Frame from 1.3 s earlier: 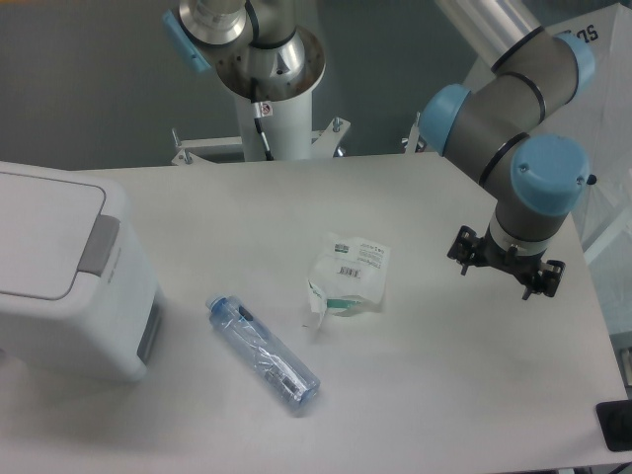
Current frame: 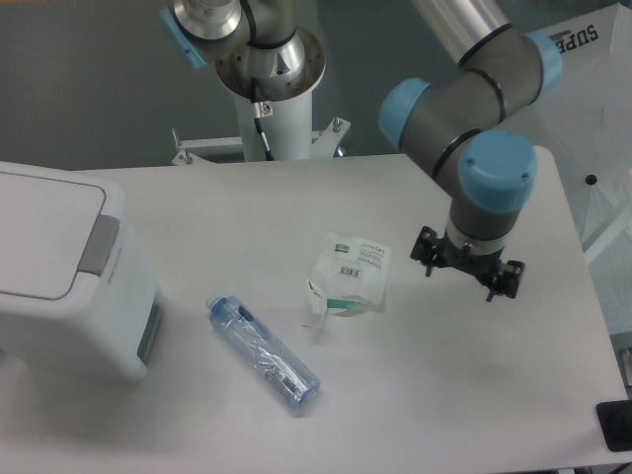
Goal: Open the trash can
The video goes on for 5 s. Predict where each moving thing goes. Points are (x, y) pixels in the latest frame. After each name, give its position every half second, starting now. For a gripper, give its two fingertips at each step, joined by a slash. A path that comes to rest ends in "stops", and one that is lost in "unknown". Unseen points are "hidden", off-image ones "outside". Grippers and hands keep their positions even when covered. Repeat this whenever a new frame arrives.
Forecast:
gripper: (491, 294)/(434, 272) (418, 313)/(358, 294) (280, 310)/(214, 284) (245, 284)/(173, 259) (185, 279)/(113, 249) (179, 283)/(108, 253) (181, 284)/(111, 254) (182, 285)/(112, 256) (177, 276)/(106, 246) (173, 278)/(103, 249) (173, 280)/(103, 251)

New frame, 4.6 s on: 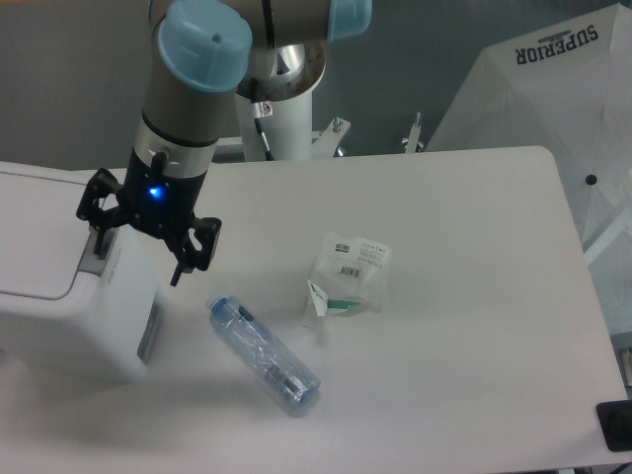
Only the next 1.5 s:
gripper: (173, 278)/(103, 249) (174, 281)/(104, 252) (174, 281)/(104, 252) (206, 285)/(134, 258)

